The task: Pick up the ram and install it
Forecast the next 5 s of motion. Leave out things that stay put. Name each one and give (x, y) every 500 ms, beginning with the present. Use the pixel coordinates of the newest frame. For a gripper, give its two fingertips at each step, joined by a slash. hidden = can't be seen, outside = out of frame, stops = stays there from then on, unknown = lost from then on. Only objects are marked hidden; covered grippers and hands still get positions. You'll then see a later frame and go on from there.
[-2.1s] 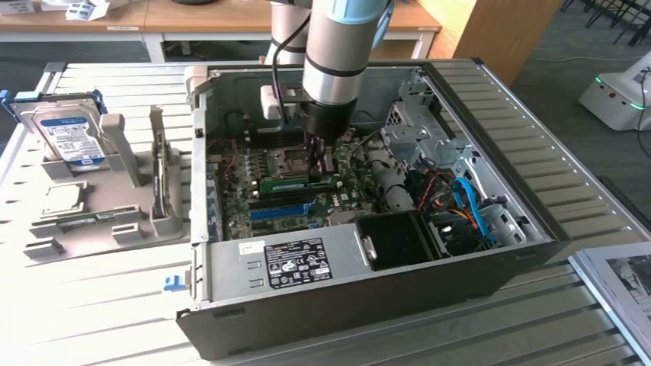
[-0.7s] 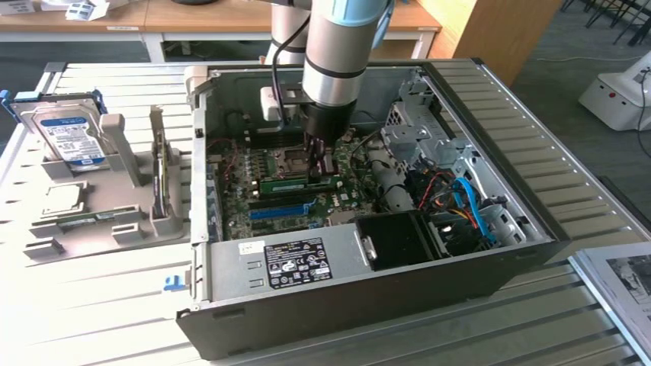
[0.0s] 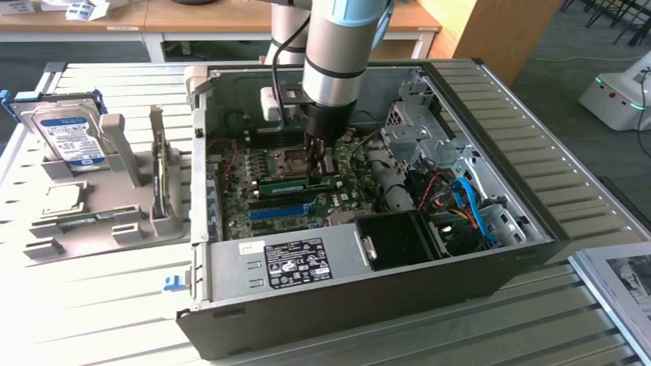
robot gripper: (314, 183)/(313, 179) (314, 184)/(313, 179) (314, 184)/(313, 179) (314, 184)/(313, 178) (314, 181)/(313, 175) (315, 177)/(314, 170) (315, 173)/(314, 166) (316, 170)/(315, 163) (317, 166)/(316, 159) (318, 163)/(316, 156) (318, 160)/(317, 153)

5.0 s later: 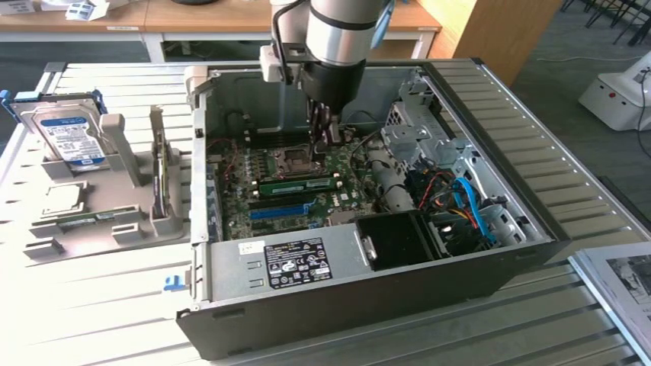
robot gripper: (318, 160)/(317, 153) (318, 156)/(317, 149) (319, 153)/(318, 146) (319, 149)/(318, 142) (319, 148)/(318, 141) (319, 148)/(318, 141) (319, 148)/(318, 142) (319, 146)/(318, 143) (321, 146)/(320, 143) (328, 146)/(327, 142) (335, 145)/(334, 142)

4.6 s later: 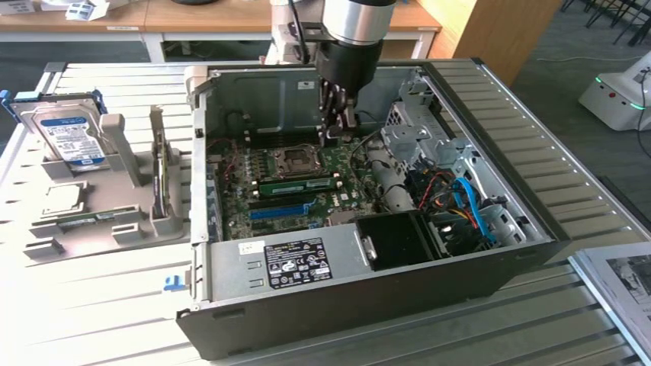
robot gripper: (330, 145)/(329, 142) (337, 145)/(336, 142) (342, 145)/(341, 142) (344, 146)/(343, 143) (343, 148)/(342, 145) (342, 152)/(341, 149) (341, 155)/(340, 152) (341, 158)/(340, 155) (340, 161)/(339, 158) (339, 164)/(338, 161) (339, 167)/(338, 164)

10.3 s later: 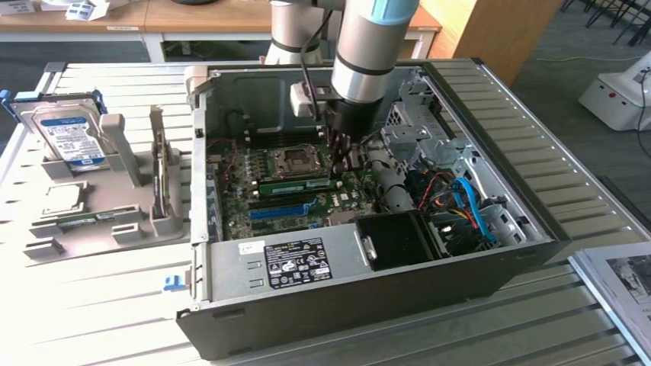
robot gripper: (335, 179)/(334, 176) (335, 179)/(334, 176) (335, 180)/(334, 176) (335, 180)/(334, 177) (335, 180)/(334, 177) (335, 179)/(334, 176) (336, 177)/(335, 174) (334, 177)/(333, 174) (331, 176)/(330, 173) (328, 176)/(327, 173) (319, 177)/(318, 174)

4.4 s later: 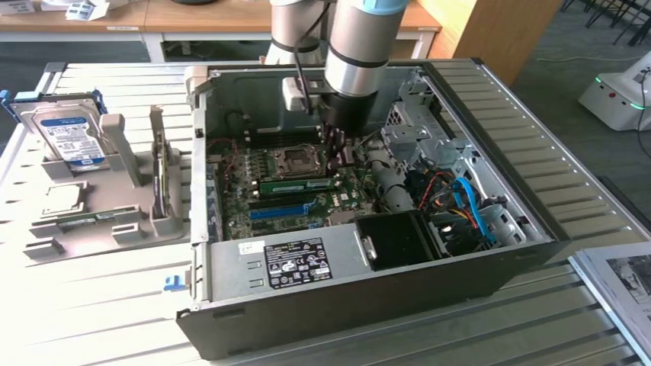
robot gripper: (330, 176)/(329, 173) (321, 176)/(320, 173) (312, 177)/(311, 174) (304, 178)/(303, 175) (297, 178)/(296, 175) (293, 179)/(292, 176) (289, 179)/(288, 176) stops

